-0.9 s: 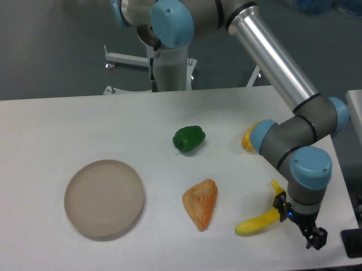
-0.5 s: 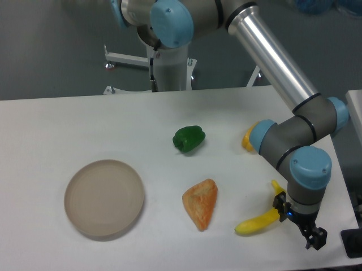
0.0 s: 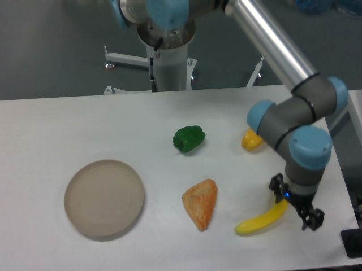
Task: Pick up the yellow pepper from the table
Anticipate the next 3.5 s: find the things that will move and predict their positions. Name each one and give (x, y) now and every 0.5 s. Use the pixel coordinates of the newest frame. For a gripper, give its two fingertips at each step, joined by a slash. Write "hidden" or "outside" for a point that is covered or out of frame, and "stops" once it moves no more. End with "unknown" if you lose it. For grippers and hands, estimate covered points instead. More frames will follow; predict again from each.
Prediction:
yellow pepper: (255, 137) (255, 137) (255, 137) (255, 137) (255, 137) (253, 143) (251, 154) (249, 165)
gripper: (306, 230)/(280, 205) (293, 179)/(270, 156) (268, 147)/(248, 126) (266, 143)/(246, 123) (262, 143)/(243, 124) (260, 141)/(246, 127) (264, 140)/(253, 130) (260, 165)/(248, 155)

